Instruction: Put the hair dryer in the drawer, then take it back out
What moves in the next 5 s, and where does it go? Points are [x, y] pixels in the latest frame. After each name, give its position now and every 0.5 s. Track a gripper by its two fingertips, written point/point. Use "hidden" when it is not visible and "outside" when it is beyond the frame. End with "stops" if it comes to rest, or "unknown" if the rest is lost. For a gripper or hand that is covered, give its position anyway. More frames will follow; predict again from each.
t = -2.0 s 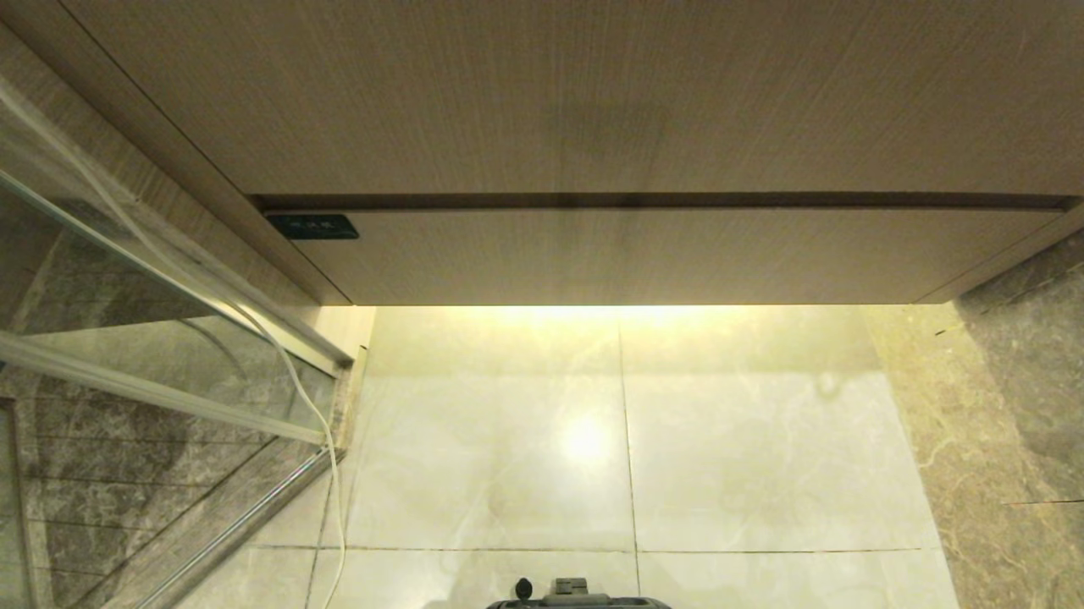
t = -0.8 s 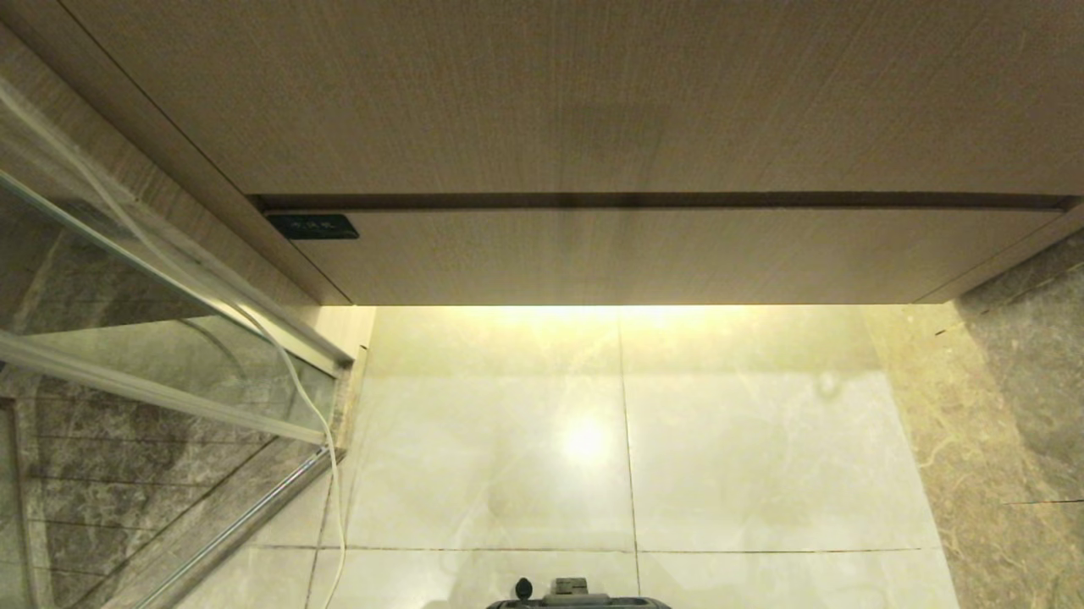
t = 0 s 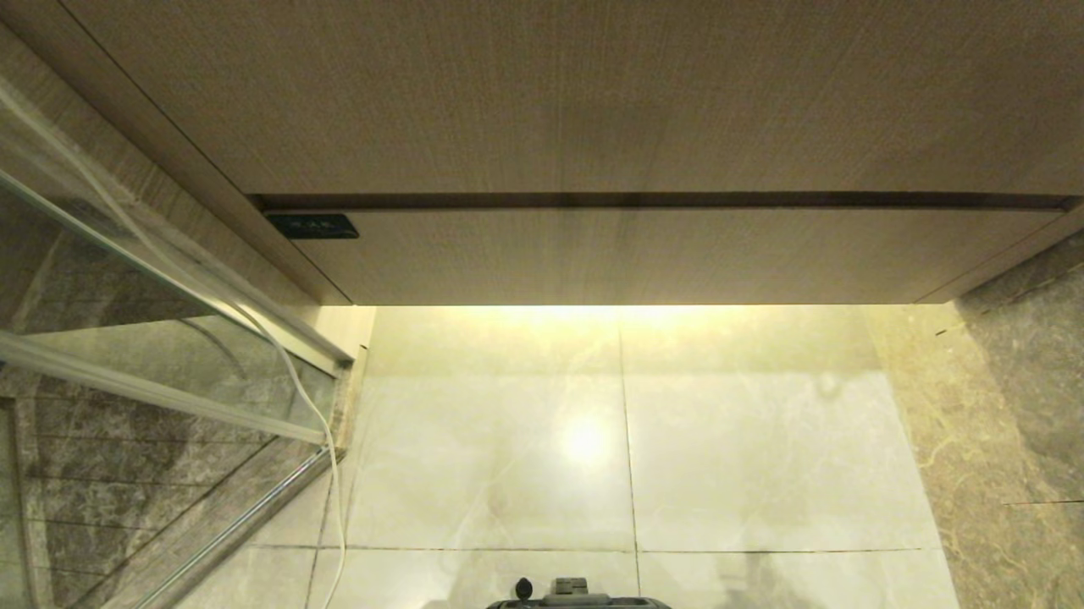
robot's right gripper: outside [1068, 411]/[1069, 409] [887, 385]/[887, 383] [783, 369]/[795, 323] [768, 305]/[788, 230] [776, 298]/[801, 207] [757, 298]/[781, 210] [740, 282]/[767, 198] [729, 278]/[756, 197] [727, 266]/[759, 186] [720, 261]/[753, 183]

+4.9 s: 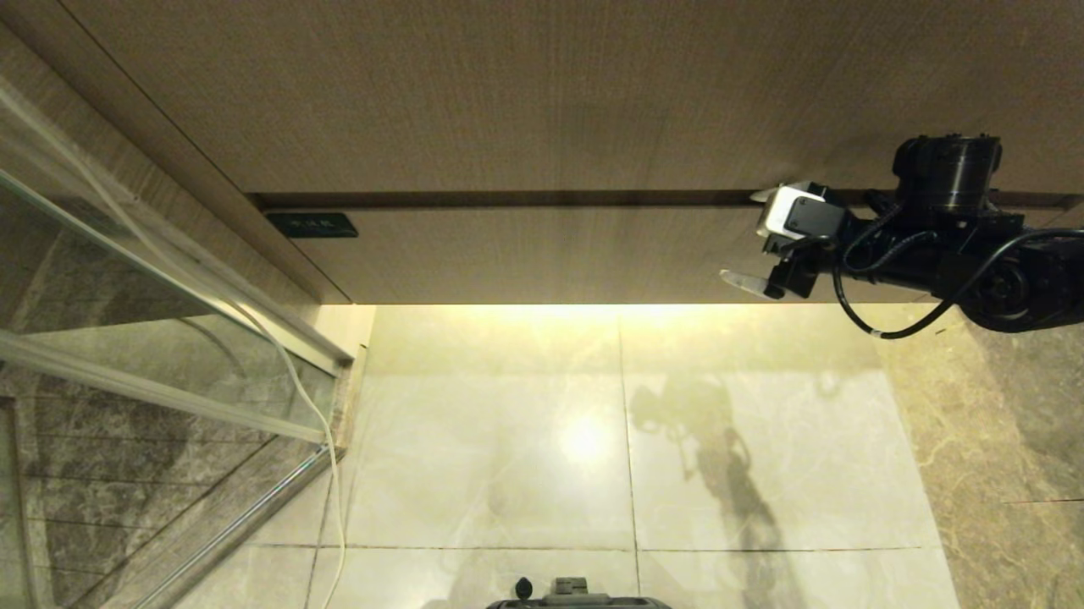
wooden drawer: [654, 254] [654, 258] [654, 275] [654, 307] [654, 322] [655, 338] [657, 364] [657, 381] [657, 391] [657, 401] [657, 403]
robot's right gripper: [722, 261]/[754, 182] [716, 284]/[745, 210] [737, 325]/[761, 252] [761, 353]/[784, 277] [810, 402]/[829, 320] [881, 437]/[909, 342] [981, 451]/[1042, 351] [1052, 448]/outside outside outside outside

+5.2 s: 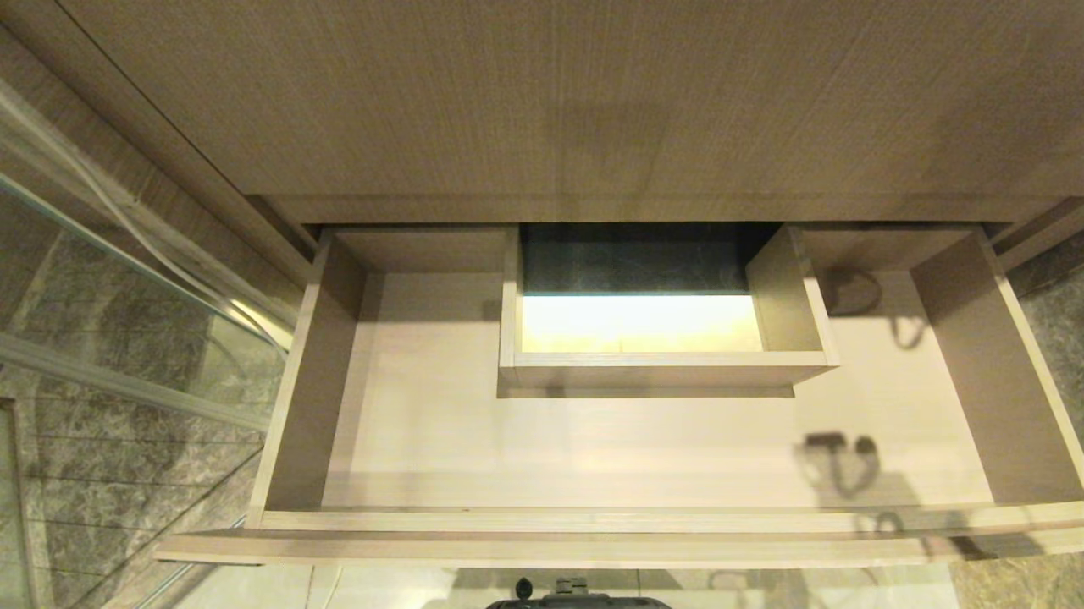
wooden drawer: [657, 403] [657, 403] [657, 403] [658, 409] [659, 416] [658, 440] [662, 442] [658, 448] [652, 457] [646, 467] [647, 489]

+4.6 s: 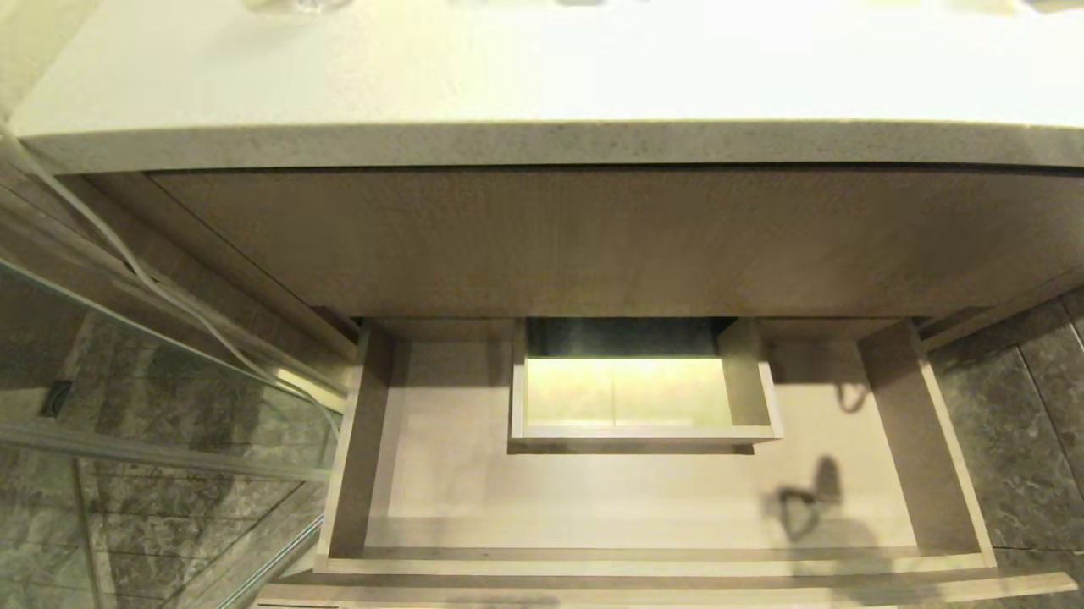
wooden drawer: [645, 469] [648, 494] [650, 518] [650, 529] stops

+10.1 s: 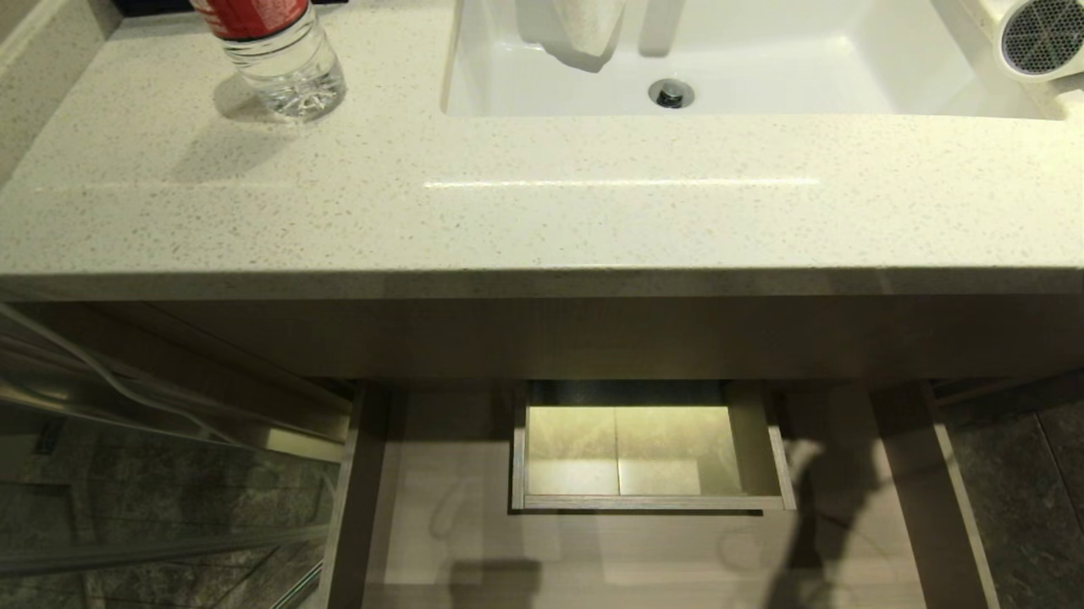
wooden drawer: [650, 529] [650, 529] [650, 529] [650, 529] [650, 529] [650, 529] [650, 529] [650, 528] [649, 497] [646, 453] [645, 425]
white hair dryer: [1052, 37] [1048, 32] [1051, 12] [1055, 10] [1060, 8] [1063, 12] [1063, 19] stops

